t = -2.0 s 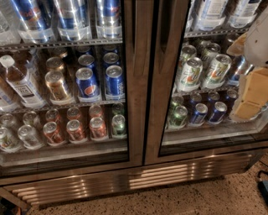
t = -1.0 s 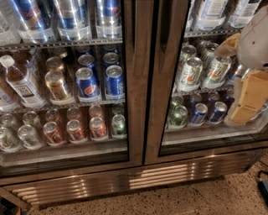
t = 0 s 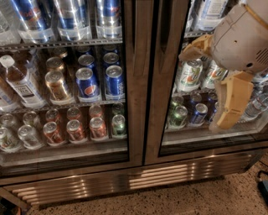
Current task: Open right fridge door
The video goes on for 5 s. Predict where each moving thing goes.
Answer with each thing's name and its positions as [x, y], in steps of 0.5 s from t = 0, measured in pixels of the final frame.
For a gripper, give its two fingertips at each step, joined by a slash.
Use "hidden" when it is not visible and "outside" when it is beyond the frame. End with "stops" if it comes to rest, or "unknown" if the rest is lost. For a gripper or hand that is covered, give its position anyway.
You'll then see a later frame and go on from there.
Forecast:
robot gripper: [180, 58]/[213, 129] [183, 51]/[216, 121] [186, 44]/[219, 113] [178, 45]/[215, 115] [171, 45]/[211, 118] [165, 45]/[208, 119] [165, 45]/[209, 118] [165, 45]/[210, 117] [165, 45]/[210, 115] [164, 45]/[211, 114] [165, 45]/[211, 113]

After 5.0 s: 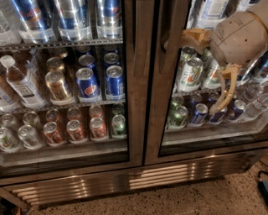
robot gripper: [165, 45]/[211, 113] [161, 44]/[208, 111] [160, 45]/[207, 110] [161, 46]/[192, 99] [162, 49]/[175, 82] [161, 49]/[171, 72] [163, 48]/[172, 69] [165, 48]/[173, 68] [166, 50]/[174, 66] [167, 51]/[175, 66] [167, 49]/[175, 67]

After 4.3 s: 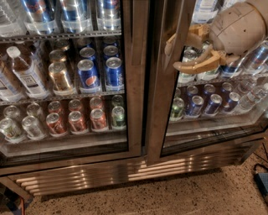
steel-framed glass fridge door: [208, 76] [208, 75] [207, 74] [207, 73] [207, 72] stops
robot gripper: [166, 51]/[175, 66] [167, 49]/[175, 66] [168, 47]/[175, 67] [169, 45]/[175, 68] [170, 43]/[175, 68] [171, 41]/[175, 68] [171, 40]/[175, 68] [171, 40]/[175, 68] [171, 40]/[175, 68] [171, 40]/[191, 85] [171, 40]/[207, 102]

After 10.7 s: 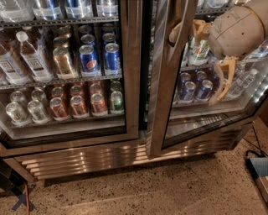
robot gripper: [171, 40]/[210, 104] [171, 39]/[210, 104] [172, 38]/[210, 103] [172, 38]/[193, 92] [172, 38]/[186, 88] stops

